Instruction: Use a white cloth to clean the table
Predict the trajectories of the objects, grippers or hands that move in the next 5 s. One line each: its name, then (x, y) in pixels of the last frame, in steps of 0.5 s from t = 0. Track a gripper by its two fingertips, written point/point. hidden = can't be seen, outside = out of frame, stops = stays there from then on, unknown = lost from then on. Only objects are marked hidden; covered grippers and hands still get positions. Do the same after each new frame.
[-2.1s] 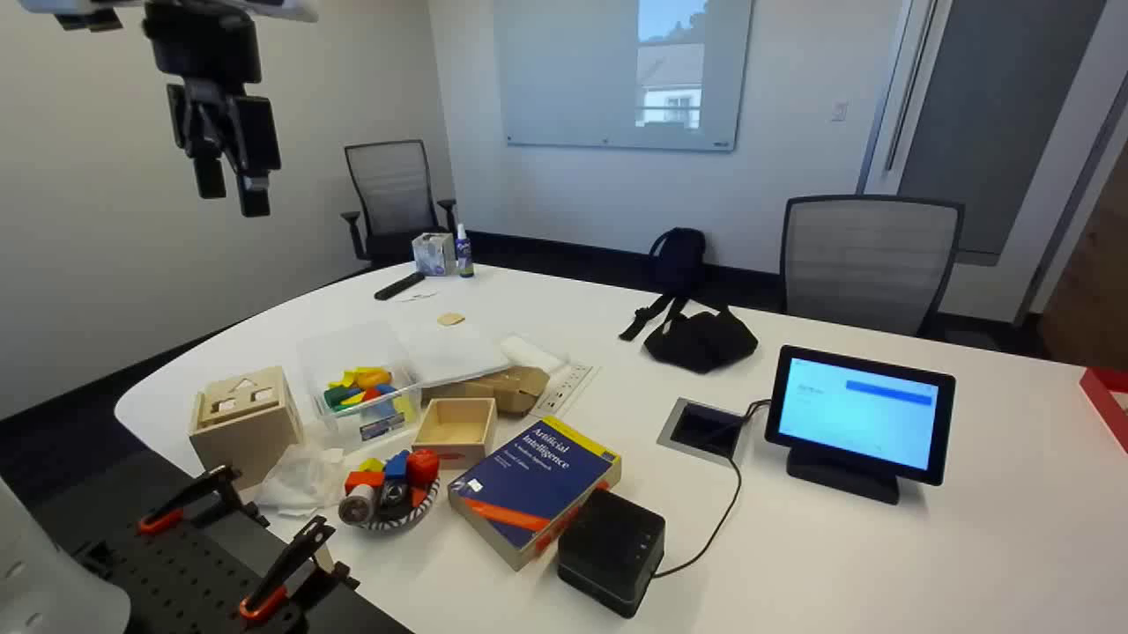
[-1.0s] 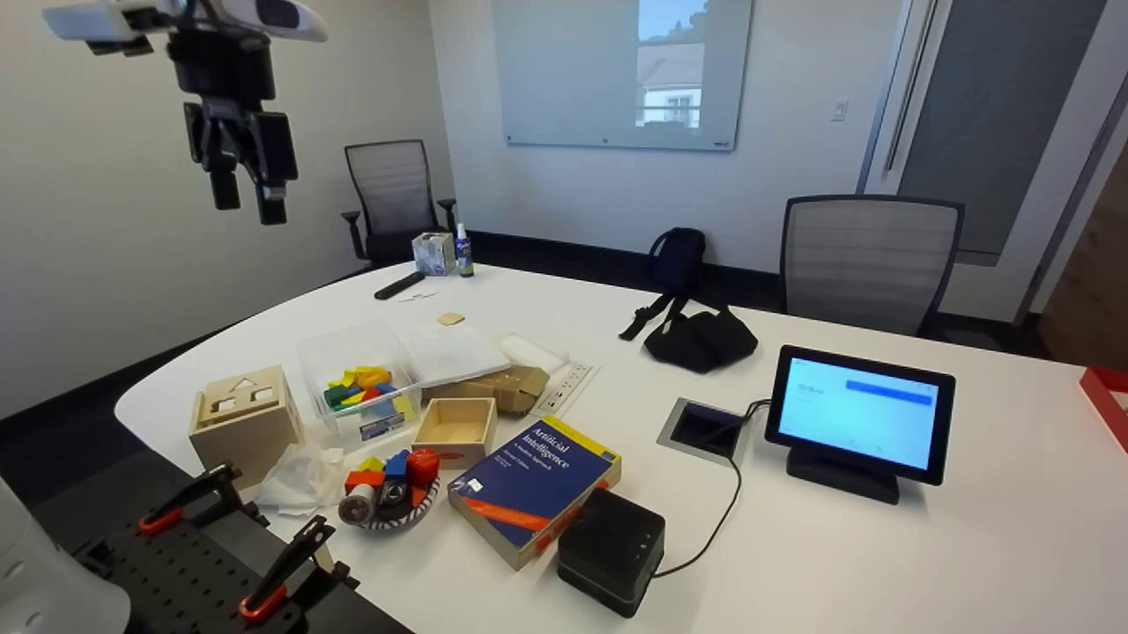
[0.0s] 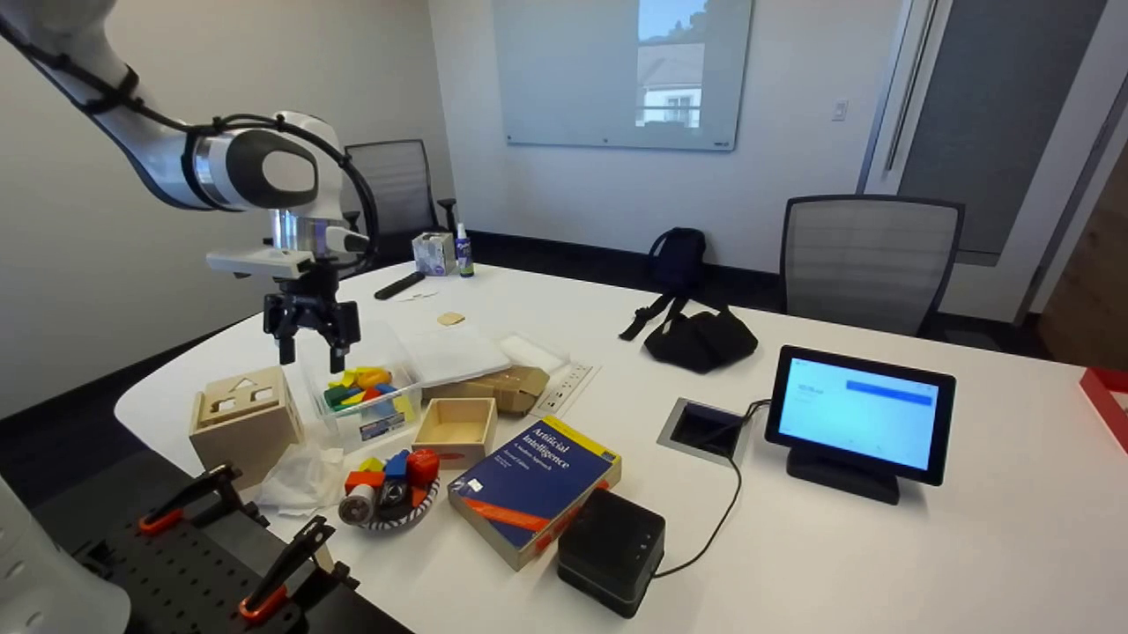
white cloth: (300, 479) (300, 479) (300, 479) (300, 479) (300, 479) (300, 479) (301, 480) (304, 480) (306, 479) (309, 461) (313, 434)
gripper: (338, 370)/(291, 362) (325, 415)/(278, 411) (326, 445)/(280, 443) (331, 458)/(284, 458) (339, 457)/(292, 463) (338, 456)/(291, 463) (334, 460)/(300, 466) (327, 465)/(321, 466) (326, 464)/(326, 464) (321, 439)/(321, 439) (304, 400)/(303, 400)

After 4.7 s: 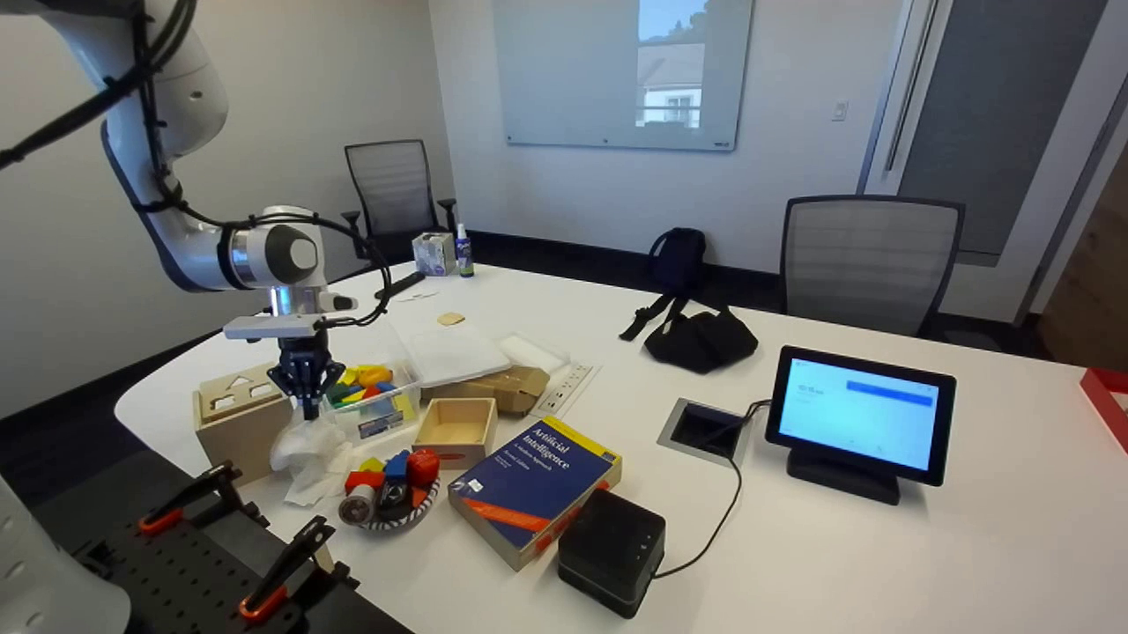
white cloth: (310, 449) (315, 421) (339, 425) (373, 469) (411, 526) (413, 570) (434, 588) (446, 572) (456, 552) (456, 553) (445, 579)
gripper: (314, 418)/(313, 418) (303, 385)/(303, 385) (329, 376)/(328, 376) (350, 421)/(350, 420) (394, 478)/(394, 478) (401, 539)/(401, 539) (444, 559)/(444, 559) (467, 585)/(467, 585) (473, 518)/(473, 517) (454, 493)/(454, 493) (418, 557)/(418, 557)

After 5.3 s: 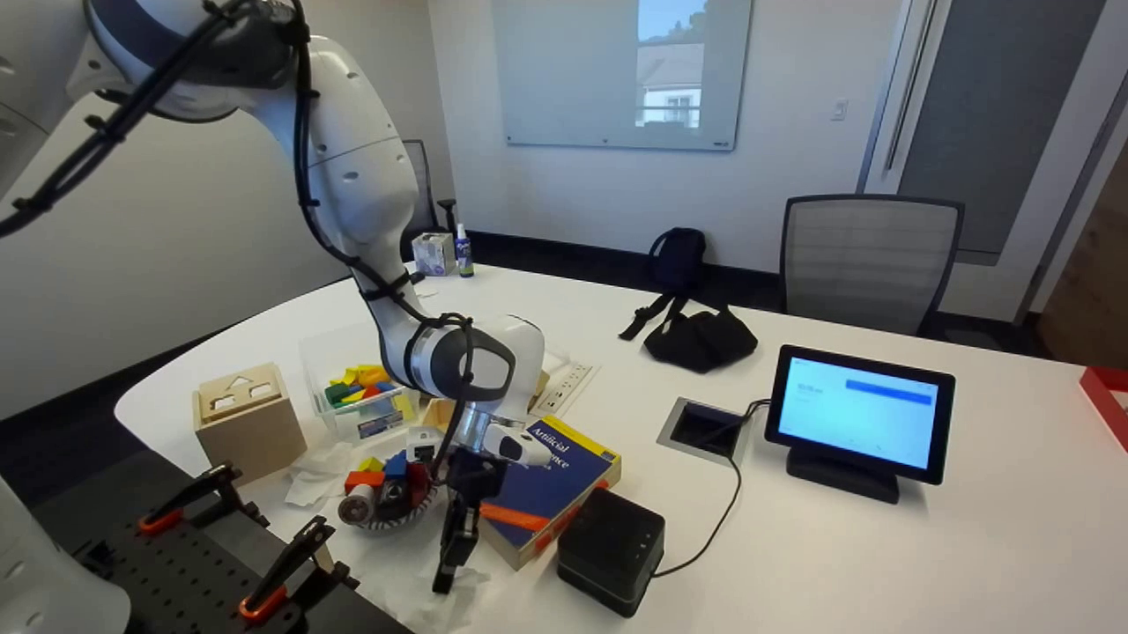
white cloth: (437, 597) (456, 595) (443, 580) (433, 579) (454, 592) (459, 595) (435, 579) (421, 569) (445, 587) (456, 595) (439, 585)
gripper: (441, 589)/(441, 589) (474, 572)/(474, 571) (458, 527)/(458, 527) (429, 548)/(429, 548) (453, 594)/(453, 594) (493, 578)/(493, 578) (460, 521)/(460, 521) (423, 542)/(423, 541) (442, 576)/(442, 576) (483, 566)/(483, 566) (463, 524)/(463, 524)

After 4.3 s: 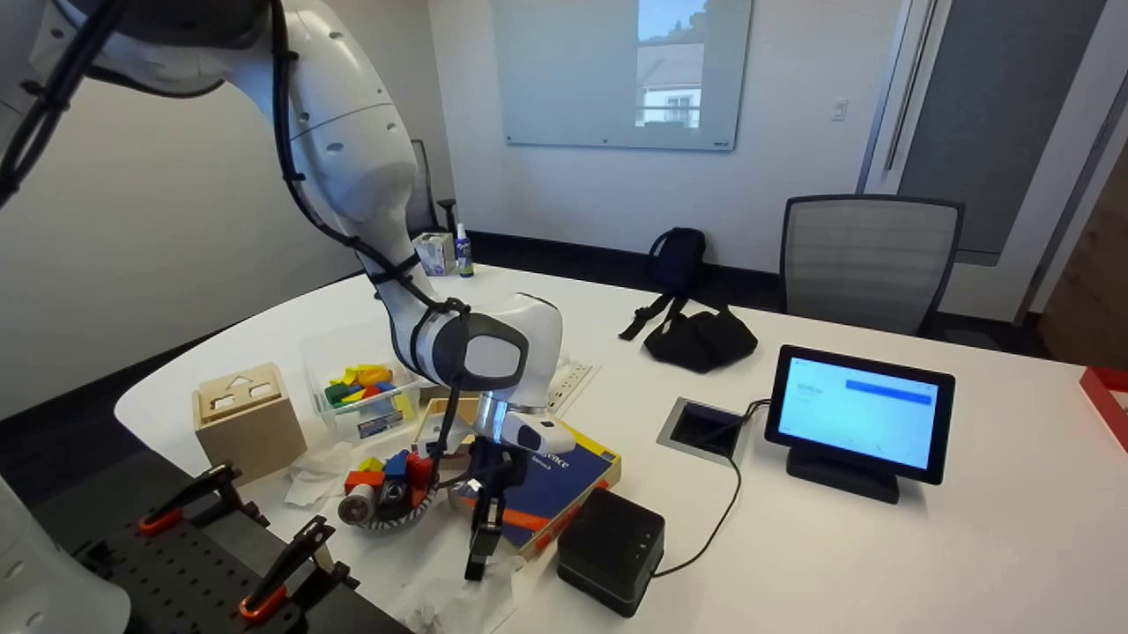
white cloth: (462, 599) (445, 589) (428, 579) (417, 572) (433, 541) (433, 432) (351, 399) (299, 437) (297, 460) (299, 474) (306, 477)
gripper: (475, 578)/(475, 577) (476, 536)/(476, 536) (438, 519)/(438, 519) (427, 551)/(427, 551) (462, 494)/(462, 494) (422, 379)/(422, 379) (346, 352)/(346, 352) (298, 388)/(298, 388) (292, 421)/(292, 421) (307, 430)/(307, 430) (326, 441)/(326, 440)

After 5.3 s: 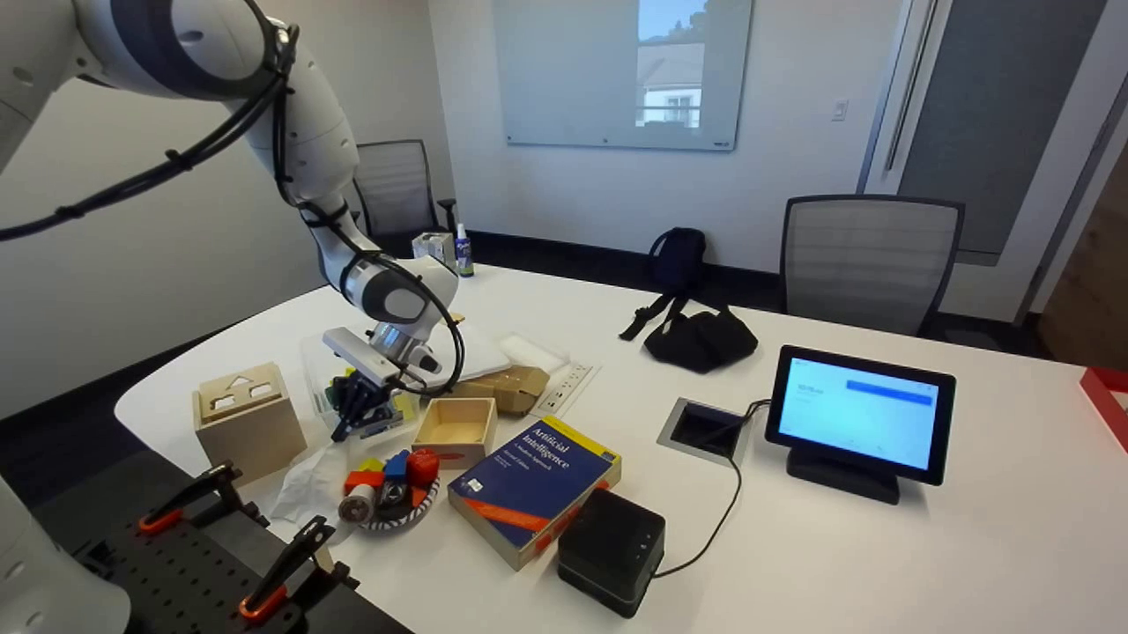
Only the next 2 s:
gripper: (339, 441)/(339, 441) (355, 440)/(353, 439) (372, 436)/(352, 421) (379, 384)/(342, 365) (368, 329)/(328, 317)

